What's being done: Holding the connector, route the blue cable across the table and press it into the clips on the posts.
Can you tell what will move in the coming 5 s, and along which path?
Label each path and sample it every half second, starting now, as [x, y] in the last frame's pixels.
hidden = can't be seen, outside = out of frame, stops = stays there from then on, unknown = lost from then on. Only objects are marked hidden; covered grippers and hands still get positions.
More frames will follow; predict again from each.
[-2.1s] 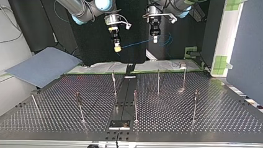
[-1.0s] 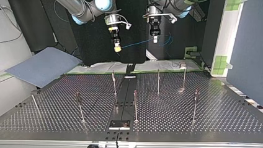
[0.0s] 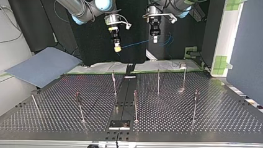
blue cable with connector: [150, 40] [150, 40] [150, 40] [150, 40] [150, 40] [150, 40] [151, 40] [151, 39] [152, 41] [155, 44] [161, 50]
robot's left gripper: [155, 42] [155, 42] [155, 42] [155, 42] [155, 42] [155, 42] [155, 42] [155, 42] [155, 42] [159, 51] [173, 55]
robot's right gripper: [118, 49] [118, 49] [118, 49] [118, 49] [118, 49] [118, 49] [118, 49] [120, 46] [120, 42] [126, 49] [132, 57]

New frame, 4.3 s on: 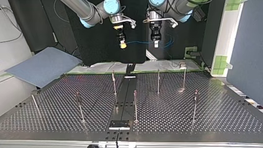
blue cable with connector: [152, 42] [159, 48] [165, 54] [171, 59] [176, 64] [181, 68] [185, 74] [186, 80] [187, 86] [189, 91] [190, 91]
robot's left gripper: [156, 47] [169, 53] [177, 56] [182, 59] [187, 63] [195, 69] [203, 78] [206, 84] [207, 89] [210, 94] [212, 97]
robot's right gripper: [124, 45] [129, 54] [133, 62] [138, 67] [148, 67] [153, 72] [154, 78] [158, 81] [161, 91] [162, 101] [163, 96]

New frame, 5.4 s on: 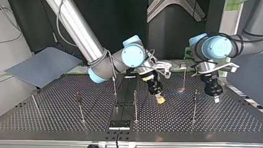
blue cable with connector: [190, 93] [187, 94] [187, 95] [185, 96] [184, 94] stops
robot's left gripper: [218, 102] [212, 105] [214, 103] [211, 95] [203, 84] [203, 80] [195, 77] [189, 87] [184, 91] [178, 97] [178, 99]
robot's right gripper: [161, 97] [159, 98] [158, 99] [156, 100] [155, 99] [155, 98] [154, 99] stops

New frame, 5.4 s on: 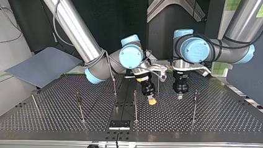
blue cable with connector: [183, 94] [183, 84] [180, 75] [177, 69] [176, 67] [176, 70] [175, 72] [174, 74] [173, 80] [171, 80] [171, 77]
robot's left gripper: [180, 98] [178, 88] [176, 78] [173, 69] [170, 69] [169, 71] [168, 73] [169, 78] [172, 85] stops
robot's right gripper: [153, 98] [150, 92] [147, 84] [146, 74] [144, 70] [142, 72] [141, 71] [138, 73] [133, 78] [130, 80] [130, 80]

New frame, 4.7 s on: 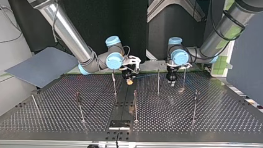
blue cable with connector: [171, 79] [170, 75] [170, 73] [169, 73] [168, 73] [168, 74] [168, 74] [167, 73] [165, 73] [163, 76] [160, 78]
robot's left gripper: [171, 84] [170, 80] [169, 69] [158, 69] [149, 70] [148, 74] [146, 78] [146, 77] [145, 79] [144, 82] [147, 86]
robot's right gripper: [130, 80] [130, 80] [130, 80] [128, 81] [127, 81] [127, 81] [127, 81] [127, 82] [125, 86] [122, 89] [116, 87]

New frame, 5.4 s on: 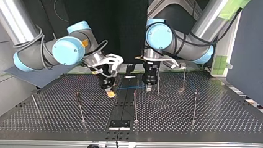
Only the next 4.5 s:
blue cable with connector: [158, 80] [156, 82] [155, 84] [154, 87] [152, 89] [150, 91] [149, 89] [148, 88] [147, 87] [147, 86]
robot's left gripper: [149, 90] [147, 93] [149, 96] [147, 99] [150, 105] [151, 108] [154, 104] [149, 93] [144, 90] [129, 86]
robot's right gripper: [113, 91] [105, 95] [110, 87] [109, 89] [104, 93] [98, 95] [96, 95] [96, 97] [95, 97] [94, 99]

